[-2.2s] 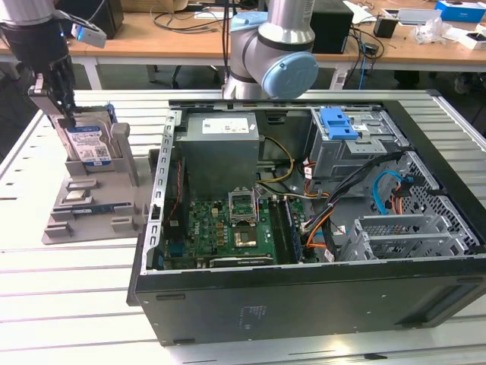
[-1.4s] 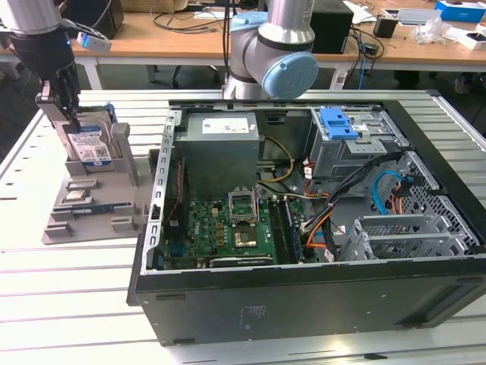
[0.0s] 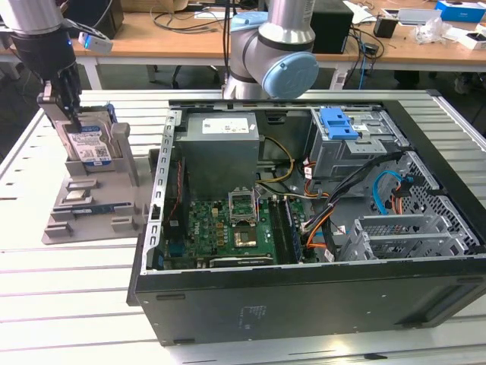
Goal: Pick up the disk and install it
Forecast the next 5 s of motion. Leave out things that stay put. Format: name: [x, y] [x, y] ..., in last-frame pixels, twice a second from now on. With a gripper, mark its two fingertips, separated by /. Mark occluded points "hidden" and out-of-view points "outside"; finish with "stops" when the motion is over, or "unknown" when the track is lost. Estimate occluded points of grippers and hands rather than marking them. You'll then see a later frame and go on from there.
hard disk in blue caddy: [88, 138] [88, 138] [88, 138] [88, 138] [88, 138] [88, 137] [87, 132] [84, 125] [81, 117] [79, 110] [77, 104]
gripper: [78, 121]/[74, 132] [78, 122]/[75, 131] [78, 122]/[75, 131] [78, 122]/[75, 131] [78, 122]/[75, 131] [79, 122]/[76, 131] [77, 117]/[73, 126] [73, 106]/[69, 115] [69, 98]/[66, 107] [67, 92]/[63, 100] [65, 86]/[61, 94]

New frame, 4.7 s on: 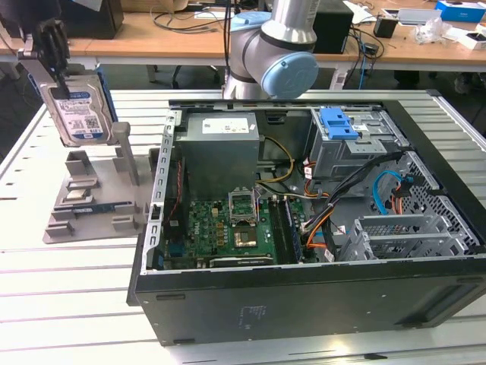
hard disk in blue caddy: [78, 109] [76, 102] [73, 94] [71, 87] [69, 80] [66, 72] [63, 64] [60, 53] [57, 45] [55, 38] [52, 29]
gripper: [66, 89]/[62, 98] [64, 83]/[60, 92] [61, 76]/[57, 84] [57, 67]/[53, 75] [54, 59]/[50, 67] [51, 51]/[47, 59] [47, 41]/[43, 49] [44, 30]/[38, 38] [40, 21]/[35, 28] [37, 13]/[32, 20] [34, 2]/[28, 9]

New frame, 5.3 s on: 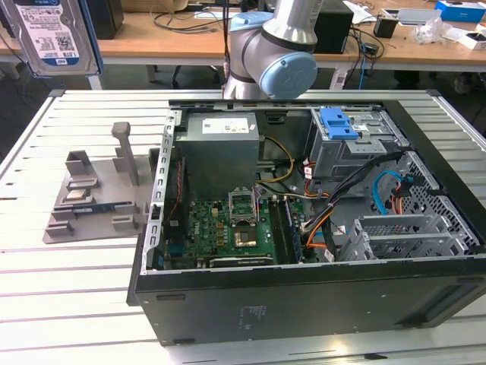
hard disk in blue caddy: [49, 23] [46, 13] [44, 6] [43, 2] [45, 2] [53, 2] [67, 2] [83, 2] [95, 2] [108, 2] [119, 2]
gripper: outside/[25, 2] outside outside outside outside outside outside outside outside outside outside

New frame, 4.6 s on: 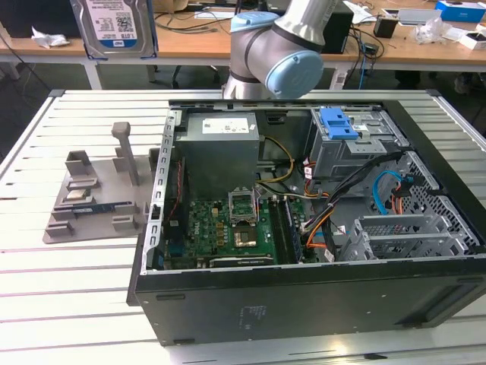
hard disk in blue caddy: [111, 2] [121, 2] [133, 2] [146, 2] [158, 2] [172, 2] [189, 2] [195, 2] stops

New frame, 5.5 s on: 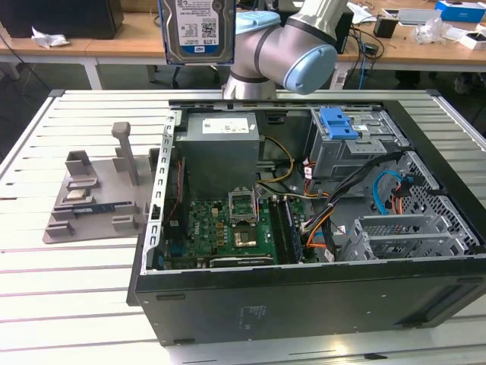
hard disk in blue caddy: [197, 5] [197, 7] [197, 8] [196, 10] [196, 12] [196, 14] [195, 16] [195, 19] [195, 21] stops
gripper: outside outside outside outside outside outside outside/[186, 0] outside/[185, 4] outside/[185, 5] outside/[185, 7] [184, 2]/[184, 10]

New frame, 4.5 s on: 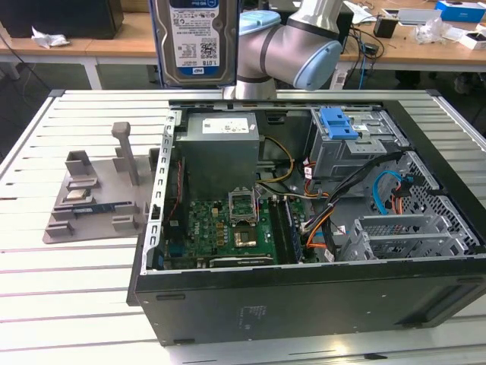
hard disk in blue caddy: [194, 23] [194, 25] [194, 27] [194, 31] [193, 35] [193, 39] [192, 43] [191, 48] [191, 52] [191, 56] [190, 60]
gripper: outside/[185, 7] [184, 2]/[184, 10] [184, 4]/[184, 13] [183, 7]/[184, 15] [183, 12]/[183, 20] [182, 15]/[183, 25] [182, 20]/[182, 29] [182, 23]/[182, 33] [181, 28]/[181, 38] [181, 32]/[181, 43] [180, 36]/[180, 47]

